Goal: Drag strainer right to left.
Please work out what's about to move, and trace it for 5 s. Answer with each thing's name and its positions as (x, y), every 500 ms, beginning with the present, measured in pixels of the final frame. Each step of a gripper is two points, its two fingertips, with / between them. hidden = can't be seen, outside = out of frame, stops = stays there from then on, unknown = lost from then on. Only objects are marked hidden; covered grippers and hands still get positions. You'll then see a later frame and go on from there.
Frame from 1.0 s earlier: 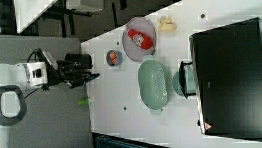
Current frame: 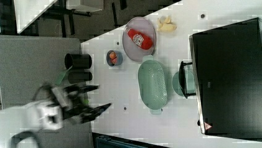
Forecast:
green oval strainer: (152, 85) (152, 85) (152, 85) (152, 85) (150, 86) (142, 87) (134, 87) (126, 88) (118, 88) (111, 89) (107, 91)
black robot gripper: (99, 87)/(111, 104) (126, 84)/(133, 101) (152, 82)/(155, 98) (156, 81)/(158, 97) (151, 83)/(153, 99) (142, 84)/(143, 99) (132, 84)/(133, 99) (124, 84)/(125, 99) (116, 85)/(117, 98) (108, 85)/(109, 98) (108, 89)/(109, 102)

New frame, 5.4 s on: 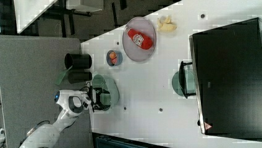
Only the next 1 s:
black robot gripper: (110, 93)/(111, 106) (87, 79)/(94, 94) (69, 69)/(81, 85)

